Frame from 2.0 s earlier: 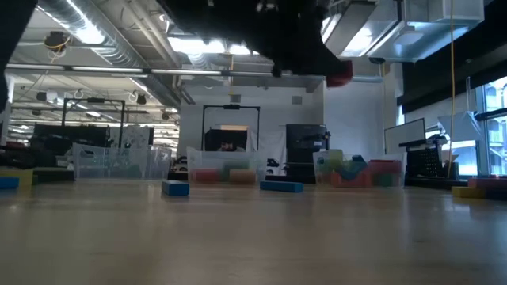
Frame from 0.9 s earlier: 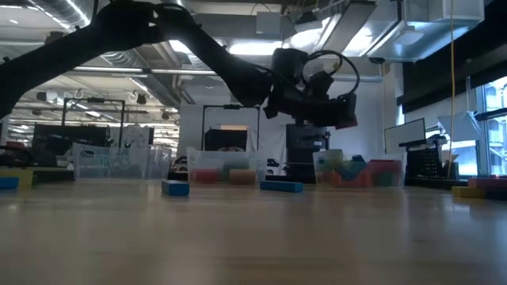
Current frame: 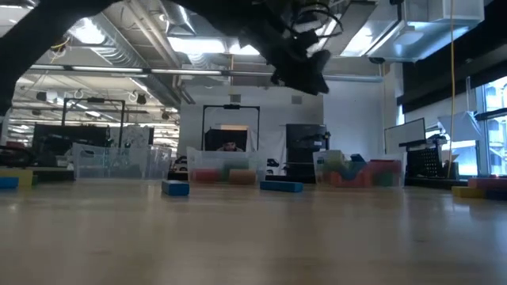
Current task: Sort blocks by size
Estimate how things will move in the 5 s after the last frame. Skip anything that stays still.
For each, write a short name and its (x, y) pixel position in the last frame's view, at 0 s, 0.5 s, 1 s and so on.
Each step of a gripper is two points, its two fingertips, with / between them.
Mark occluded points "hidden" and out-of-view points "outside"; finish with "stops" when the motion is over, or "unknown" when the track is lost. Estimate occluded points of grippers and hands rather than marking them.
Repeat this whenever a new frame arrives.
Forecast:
long blue block: (281, 187) (281, 187) (281, 187) (281, 187) (281, 187) (272, 175) (249, 146) (229, 120) (221, 92) (212, 57) (209, 57)
robot's left gripper: (316, 90)/(325, 89) (273, 65)/(281, 63) (215, 50)/(215, 41) (167, 68)/(152, 55) (151, 64)/(132, 51) (152, 97)/(135, 90) (152, 100)/(134, 93) (155, 104)/(140, 95) (171, 88)/(168, 70) (173, 67)/(169, 41) (194, 59)/(192, 33)
robot's right gripper: outside outside outside/(321, 20) (275, 115)/(293, 124) (277, 172)/(297, 172) (281, 189)/(293, 189) (271, 172)/(277, 172) (232, 121)/(239, 122) (228, 95)/(235, 94) (224, 63)/(230, 60) (213, 65)/(220, 63)

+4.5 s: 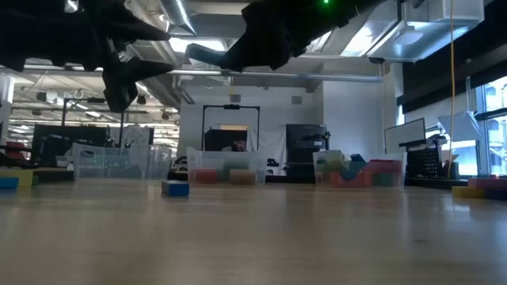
long blue block: (212, 57) (209, 57) (205, 58) (193, 65) (160, 95) (135, 128) (124, 173) stops
robot's left gripper: (173, 67)/(169, 41) (194, 59)/(192, 33) (205, 58)/(205, 46) (197, 58)/(197, 52) (155, 92)/(157, 91) (133, 123)/(138, 124) (153, 120)/(160, 116) (165, 111)/(160, 102) (171, 154)/(157, 153) (180, 179)/(163, 184) (176, 190)/(161, 193)
robot's right gripper: (224, 63)/(230, 60) (213, 65)/(220, 63) (210, 60)/(217, 58) (216, 38)/(229, 36) outside/(254, 4) (258, 38)/(273, 56) (259, 40)/(274, 60) (260, 41)/(274, 61) (262, 42)/(274, 63) (263, 44)/(275, 64) (265, 46)/(276, 66)

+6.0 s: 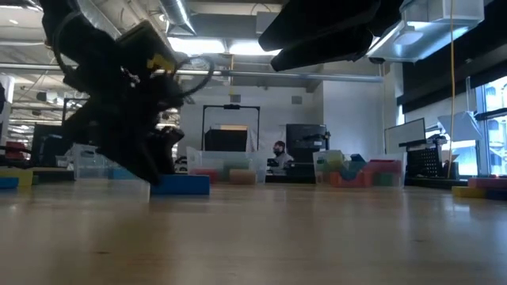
long blue block: (180, 185) (180, 185) (180, 185) (179, 163) (178, 135) (160, 99) (140, 91) (132, 108) (132, 138) (127, 157) (123, 160)
robot's left gripper: (173, 183)/(158, 184) (172, 173)/(157, 172) (175, 190)/(165, 191) (176, 190)/(174, 191) (175, 147)/(174, 147) (157, 101)/(158, 100) (136, 90)/(139, 91) (130, 110)/(134, 111) (128, 138)/(132, 140) (130, 140)/(136, 144) (132, 127)/(140, 131)

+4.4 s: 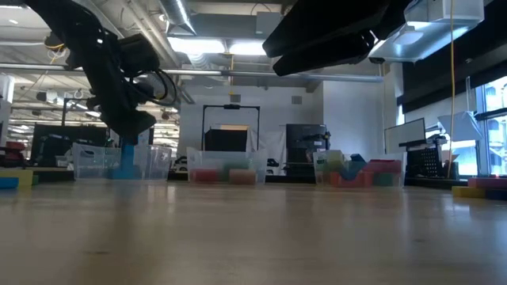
long blue block: (128, 156) (124, 159) (119, 165) (116, 175) stops
long red block: (489, 183) (489, 183) (489, 183) (489, 183) (489, 183) (489, 183) (489, 183) (487, 183) (483, 183) (478, 183) (477, 183)
yellow block: (469, 192) (469, 192) (469, 192) (469, 192) (469, 192) (469, 192) (469, 192) (465, 192) (462, 191) stops
dark blue block: (497, 194) (497, 194) (497, 194) (497, 194) (497, 194) (497, 194) (497, 194) (494, 194) (490, 194) (486, 193) (486, 193)
robot's left gripper: (130, 140)/(135, 143) (131, 132)/(139, 137) (152, 104)/(159, 103) (174, 71)/(176, 65) (184, 73)/(180, 63) (205, 101)/(202, 92) (206, 103)/(202, 95) stops
robot's right gripper: (269, 52)/(278, 71) (269, 52)/(278, 71) (269, 52)/(278, 71) (269, 52)/(279, 69) (398, 88)/(401, 91) (490, 149)/(483, 137) (503, 185)/(493, 175) (484, 187)/(479, 182) (467, 178)/(464, 175) (413, 145)/(413, 145) (486, 184)/(480, 173)

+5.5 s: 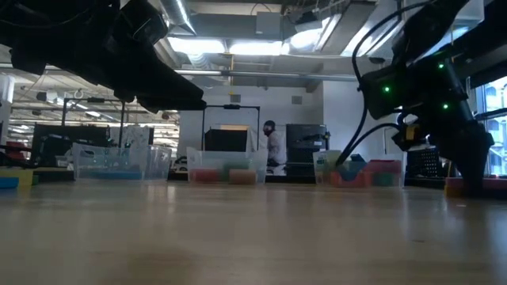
long red block: (477, 183) (403, 153) (331, 115) (301, 69) (279, 23) (270, 14) (256, 16) (229, 38) (185, 88) (166, 115) (149, 143)
robot's left gripper: (205, 104)/(201, 97) (206, 104)/(202, 96) (205, 88)/(199, 77) (219, 59)/(215, 39) (242, 44)/(240, 15) (282, 36)/(287, 5) (284, 32)/(286, 22) (225, 61)/(228, 57) (181, 103)/(186, 104) (153, 131)/(160, 133) (143, 147)/(150, 149)
robot's right gripper: (477, 190)/(475, 185) (424, 163)/(423, 161) (325, 118)/(326, 119) (288, 64)/(289, 69) (276, 0)/(276, 11) outside/(264, 7) outside/(263, 2) outside outside/(292, 16) outside/(295, 24) outside/(295, 25)

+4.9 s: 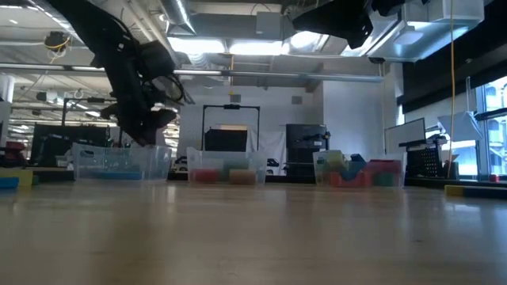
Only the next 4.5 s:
long red block: (151, 136) (147, 165) (151, 175) stops
robot's left gripper: (145, 145)/(152, 146) (140, 147)/(151, 150) (156, 114)/(165, 114) (176, 83)/(182, 79) (190, 64)/(193, 56) (205, 73)/(206, 65) (215, 70)/(213, 61) (217, 78)/(215, 70) (219, 74)/(218, 65) (219, 73)/(218, 65)
robot's right gripper: outside/(295, 25) outside/(295, 25) outside/(297, 30) outside/(298, 31) outside/(299, 36) (308, 1)/(301, 39) (319, 27)/(314, 56) (349, 76)/(347, 91) (382, 133)/(386, 133) (421, 154)/(425, 146)

